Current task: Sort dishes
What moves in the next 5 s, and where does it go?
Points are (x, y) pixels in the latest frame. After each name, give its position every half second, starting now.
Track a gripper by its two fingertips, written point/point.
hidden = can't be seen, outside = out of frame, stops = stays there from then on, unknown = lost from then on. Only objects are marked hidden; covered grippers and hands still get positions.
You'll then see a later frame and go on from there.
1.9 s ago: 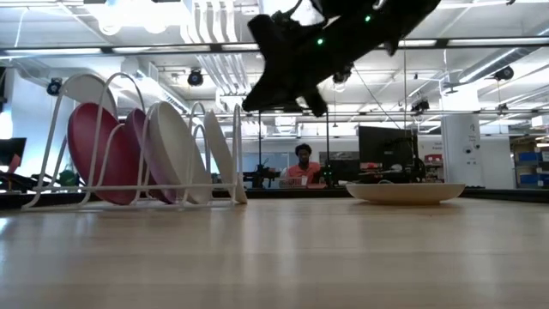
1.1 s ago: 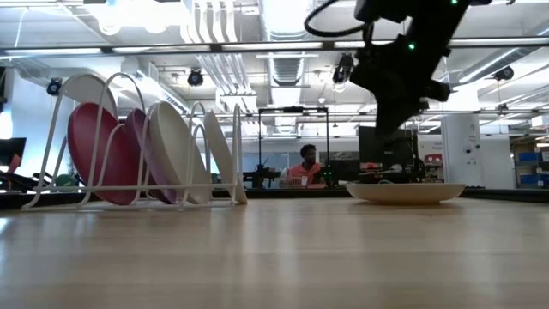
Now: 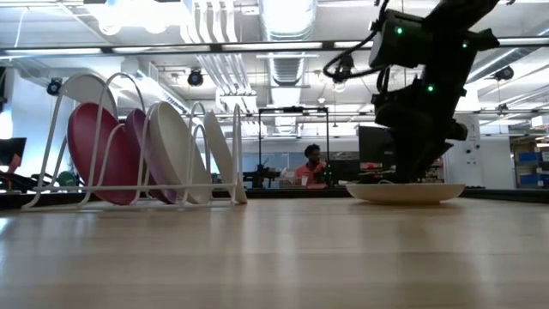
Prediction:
beige plate: (405, 192) (407, 191) (413, 191) (383, 172) (351, 141) (314, 96) (276, 50) (235, 24) (207, 34) (213, 33) (180, 46)
right gripper: (403, 188)/(413, 178) (411, 206)/(425, 185) (401, 199)/(408, 185) (365, 155)/(371, 146) (331, 110)/(337, 104) (300, 64)/(307, 61) (270, 18)/(277, 17) (228, 0)/(237, 0) (197, 0)/(207, 0) (206, 0)/(214, 0) (170, 0)/(178, 5)

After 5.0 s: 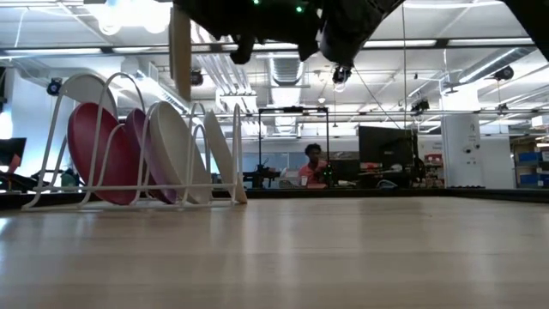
beige plate: (180, 46) (183, 51) (177, 54) (176, 63) (177, 76) (179, 95) (178, 121) (178, 119) (182, 130) (182, 133) (183, 136)
right gripper: (170, 0)/(178, 5) (162, 9)/(170, 13) (157, 9)/(166, 15) (156, 19)/(164, 25) (156, 32)/(165, 37) (159, 47)/(167, 51) (158, 59)/(170, 66) (154, 52)/(178, 67) (152, 63)/(183, 83) (160, 69)/(191, 91) (169, 76)/(200, 99)

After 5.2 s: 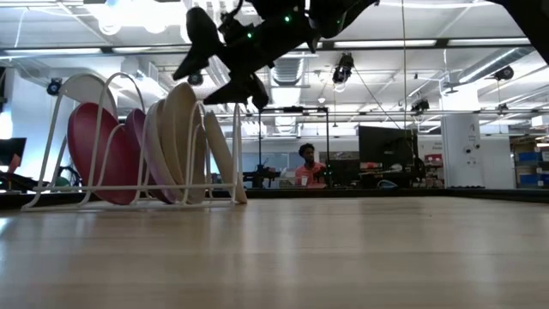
beige plate: (183, 137) (182, 140) (182, 142) (182, 145) (178, 147) (176, 148) (176, 148) (178, 148) stops
left gripper: outside outside outside (140, 25)/(136, 27) (140, 25)/(136, 27) (140, 25)/(136, 27) (140, 25)/(136, 27) (140, 25)/(136, 27) (139, 26)/(135, 28) (138, 29)/(134, 32) (137, 34)/(133, 37)
right gripper: (172, 78)/(203, 102) (165, 102)/(197, 120) (157, 126)/(190, 138) (149, 150)/(184, 155) (142, 145)/(179, 150) (133, 131)/(173, 142) (123, 114)/(167, 134) (123, 101)/(167, 125) (147, 86)/(184, 106) (187, 78)/(219, 94) (234, 103)/(263, 110)

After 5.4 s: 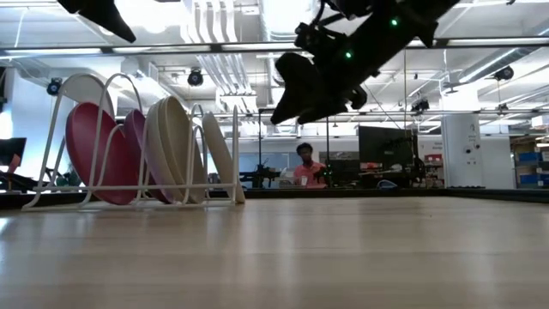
left gripper: (136, 39)/(131, 42) outside outside (190, 0)/(185, 1) (209, 24)/(208, 28) (178, 28)/(177, 32) (147, 36)/(146, 41) (138, 38)/(137, 43) (129, 40)/(127, 45) (120, 26)/(119, 30) (114, 6)/(112, 11)
right gripper: (271, 122)/(298, 122) (231, 35)/(242, 53) (238, 5)/(241, 28) (278, 11)/(277, 33) (282, 27)/(283, 46) (312, 23)/(309, 42) (356, 19)/(351, 36) (377, 16)/(387, 21) (399, 13)/(423, 6) (430, 14)/(456, 0) (462, 17)/(481, 0)

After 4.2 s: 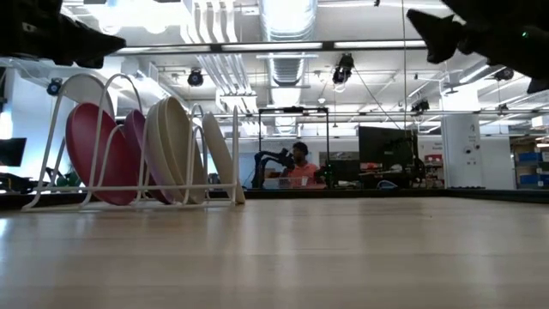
beige plate: (181, 149) (181, 149) (181, 149) (181, 149) (181, 149) (182, 150) (185, 151) (186, 151) (192, 151) (189, 151) (182, 151)
white wire dish rack: (136, 150) (136, 150) (136, 150) (136, 150) (136, 150) (137, 150) (139, 150) (140, 150) (148, 150) (145, 150) (139, 151)
cream plate: (174, 151) (174, 151) (174, 151) (174, 151) (174, 151) (175, 151) (178, 152) (178, 152) (185, 152) (181, 152) (174, 152)
left gripper: (125, 41)/(124, 45) (117, 15)/(116, 20) (114, 7)/(112, 12) (115, 12)/(113, 17) (120, 41)/(118, 46) (125, 71)/(120, 81) (121, 46)/(109, 76) (114, 47)/(105, 84) (106, 51)/(114, 88) (104, 44)/(113, 77) (104, 35)/(109, 62)
right gripper: (407, 12)/(437, 0) (445, 16)/(468, 0) (466, 16)/(483, 0) (460, 31)/(470, 3) (442, 47)/(454, 39) (424, 55)/(447, 85) (424, 61)/(447, 91) (424, 62)/(447, 92) (424, 59)/(447, 87) stops

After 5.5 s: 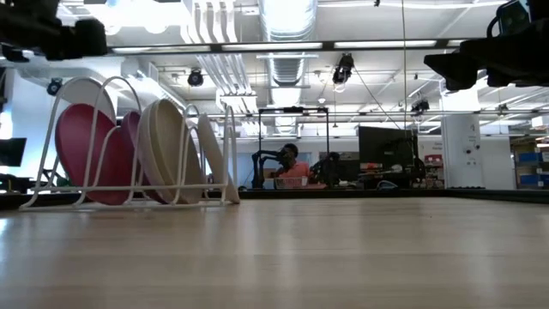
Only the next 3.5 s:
beige plate: (176, 151) (176, 151) (181, 151) (187, 152) stops
white wire dish rack: (132, 152) (132, 152) (137, 152) (144, 151) stops
red plate: (95, 154) (95, 154) (100, 154) (106, 154) stops
purple plate: (147, 157) (147, 157) (151, 157) (157, 157) stops
cream plate: (167, 152) (167, 152) (172, 152) (178, 153) stops
left gripper: (103, 26)/(106, 48) (92, 54)/(92, 71) (93, 66)/(91, 87) (98, 72)/(92, 102) stops

